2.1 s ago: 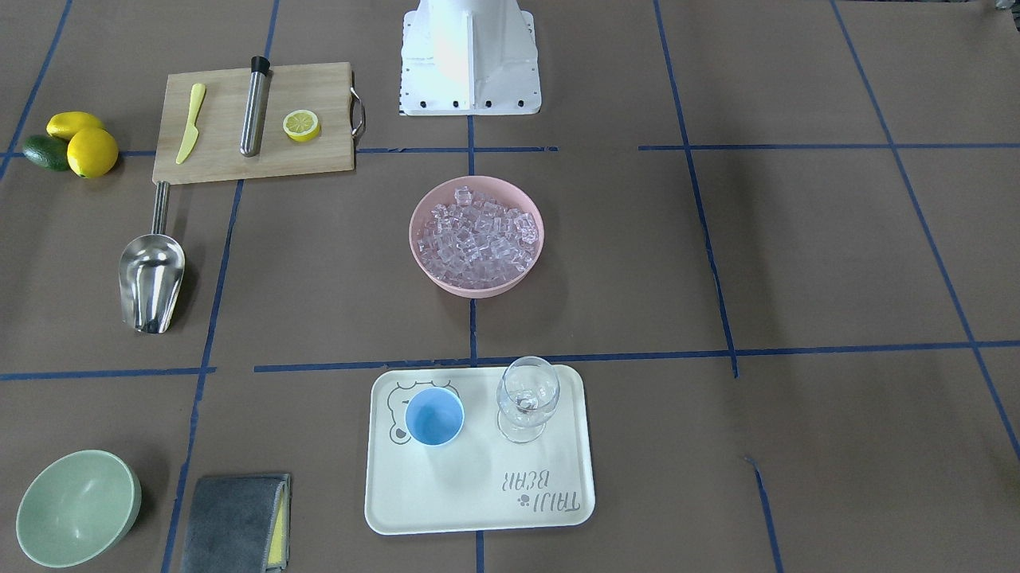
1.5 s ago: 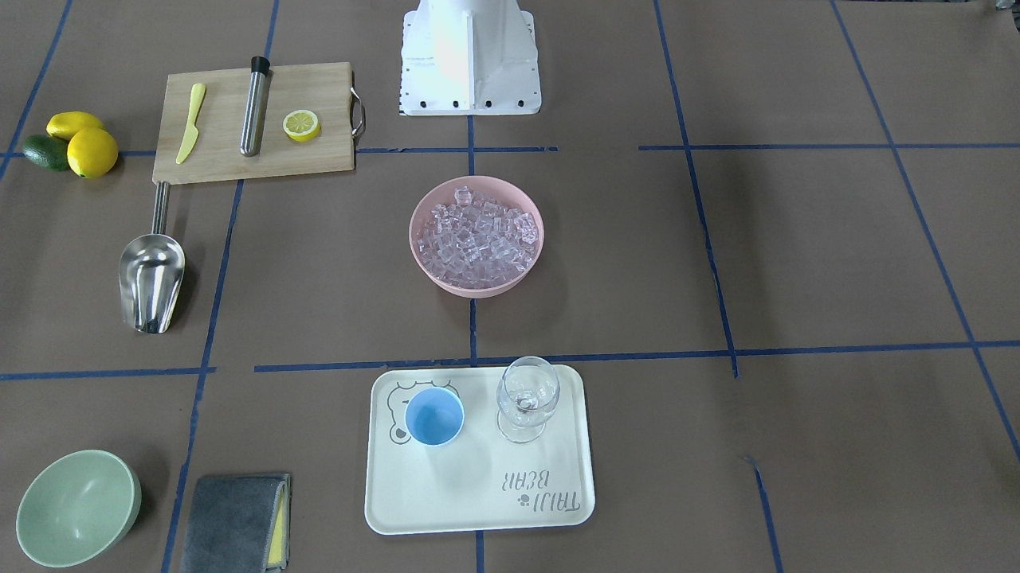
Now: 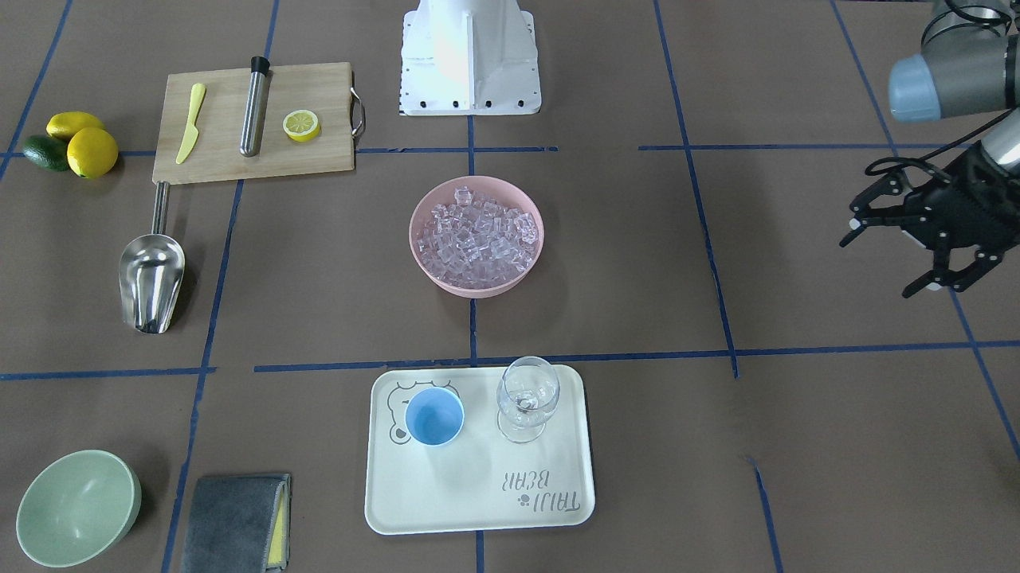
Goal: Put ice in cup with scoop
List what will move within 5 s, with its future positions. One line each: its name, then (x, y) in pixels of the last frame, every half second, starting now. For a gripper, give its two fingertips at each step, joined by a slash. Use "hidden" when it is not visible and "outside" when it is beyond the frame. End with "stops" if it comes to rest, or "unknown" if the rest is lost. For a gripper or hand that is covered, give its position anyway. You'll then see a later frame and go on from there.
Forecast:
metal scoop: (151, 269) (151, 269) (151, 269) (151, 269) (151, 269) (151, 269) (151, 269) (155, 265) (158, 261) (186, 261) (213, 260)
robot's left gripper: (903, 291)/(845, 245) (814, 289)/(769, 238) (789, 290)/(749, 238) (765, 294)/(729, 242) (763, 295)/(727, 242) (762, 294)/(726, 241) (760, 293)/(723, 240) (759, 294)/(723, 241) (757, 293)/(721, 239) (751, 291)/(715, 236) (719, 282)/(688, 227)
robot's right gripper: outside (69, 221)/(7, 221) (146, 196)/(85, 200) (182, 201)/(124, 205) (187, 211)/(130, 214) (186, 211)/(151, 214) (184, 211)/(156, 213) (178, 212)/(164, 213) (179, 206)/(166, 207) (178, 201)/(164, 204) (198, 209)/(183, 213)

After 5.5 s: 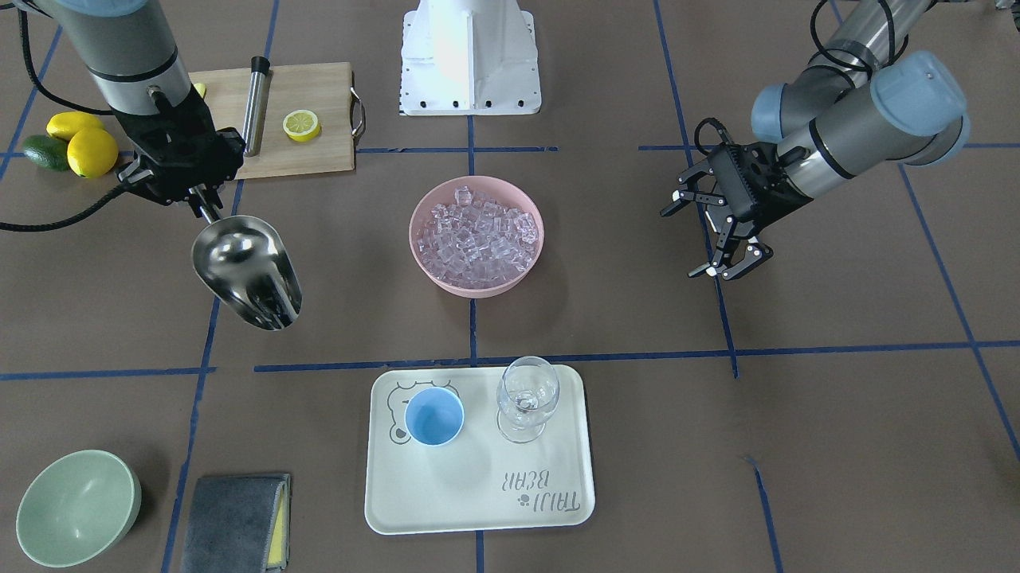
metal scoop: (241, 259) (261, 238) (275, 213) (309, 198) (343, 190) (364, 191) (378, 196) (389, 200) (396, 202) (404, 204) (408, 211)
robot's left gripper: (691, 273)/(666, 218) (652, 256)/(635, 202) (620, 255)/(609, 205) (579, 261)/(569, 213) (563, 263)/(554, 216) stops
robot's right gripper: (217, 206)/(201, 213) (218, 198)/(205, 208) (207, 179)/(197, 190) (234, 159)/(226, 170) (267, 155)/(260, 166) (309, 155)/(303, 167) (331, 158)/(327, 170) (331, 162)/(328, 175) (337, 164)/(336, 177) (346, 172)/(345, 184) (357, 190)/(356, 202)

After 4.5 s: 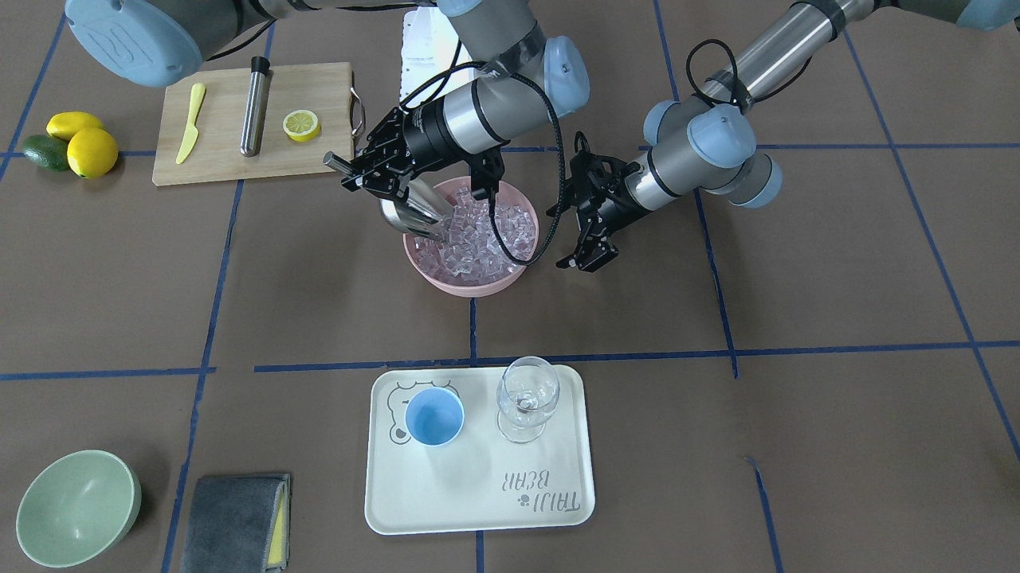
metal scoop: (405, 204) (409, 212) (412, 220) (415, 227) (418, 232) (420, 238) (420, 241) (417, 242) (399, 261) (369, 295) (339, 329)
portion of clear ice cubes: (457, 236) (457, 237) (456, 239) (458, 241) (461, 242) (465, 243) (460, 245) (447, 248) (423, 271) (391, 308) (359, 345)
robot's left gripper: (559, 265)/(551, 218) (559, 265)/(551, 218) (560, 266)/(551, 219) (560, 266)/(551, 219) (558, 266)/(549, 219) (558, 267)/(549, 220) (561, 270)/(551, 222) (570, 274)/(559, 226) (599, 290)/(583, 240) (710, 324)/(676, 275) (887, 341)/(825, 296)
robot's right gripper: (347, 173)/(346, 185) (357, 191)/(356, 203) (356, 207)/(356, 219) (347, 217)/(345, 228) (351, 230)/(349, 242) (356, 235)/(354, 246) (364, 240)/(362, 252) (355, 238)/(352, 251) (321, 247)/(315, 261) (263, 269)/(253, 283) (269, 297)/(257, 309)

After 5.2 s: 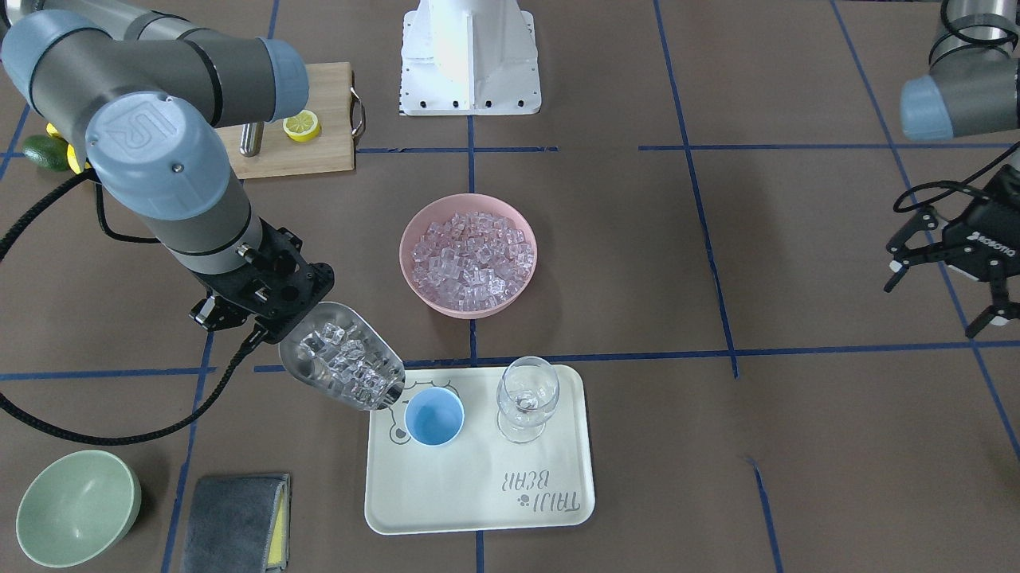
metal scoop: (325, 344) (338, 345) (351, 346) (365, 347) (367, 360) (362, 359) (360, 354) (359, 348) (354, 345) (341, 340) (300, 319)
portion of clear ice cubes: (344, 361) (358, 363) (373, 364) (387, 366) (394, 384) (388, 385) (399, 388) (410, 391) (424, 407) (437, 422) (437, 422)
robot's left gripper: (963, 332)/(889, 291) outside/(967, 276) outside/(966, 264) outside/(961, 260) stops
robot's right gripper: (277, 299)/(265, 311) (320, 297)/(308, 308) (318, 291)/(306, 301) (313, 275)/(301, 286) (307, 285)/(295, 296) (301, 282)/(288, 293) (302, 279)/(289, 290) (298, 274)/(285, 286) (294, 275)/(282, 287) (285, 276)/(273, 289) (275, 272)/(263, 284)

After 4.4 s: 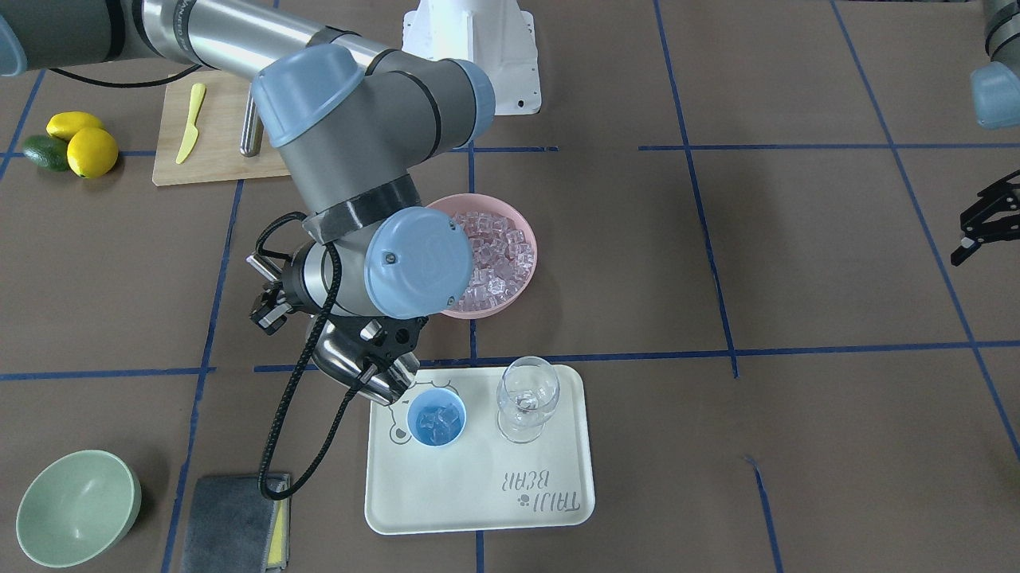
metal scoop: (349, 344) (308, 324) (268, 303) (168, 284) (67, 267) (49, 267) (31, 267) (53, 266) (95, 264) (128, 263) (130, 263)
robot's right gripper: (287, 276)/(275, 289) (281, 274)/(269, 287) (217, 247)/(204, 259) (114, 221)/(98, 232) (32, 196)/(13, 204) (31, 185)/(14, 190) (49, 206)/(33, 205) (90, 198)/(75, 198) (138, 209)/(124, 208) (159, 205)/(146, 205) (173, 202)/(138, 201)

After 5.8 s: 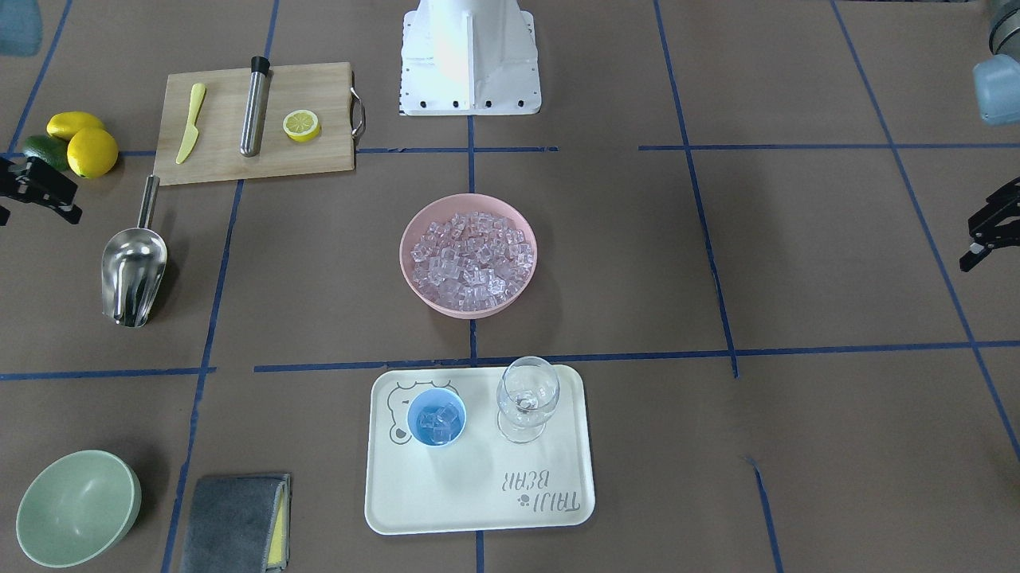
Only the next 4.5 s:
robot's left gripper: outside/(966, 268) outside outside outside outside outside outside stops
robot's right gripper: (81, 219)/(15, 220) outside outside outside outside outside outside outside outside outside

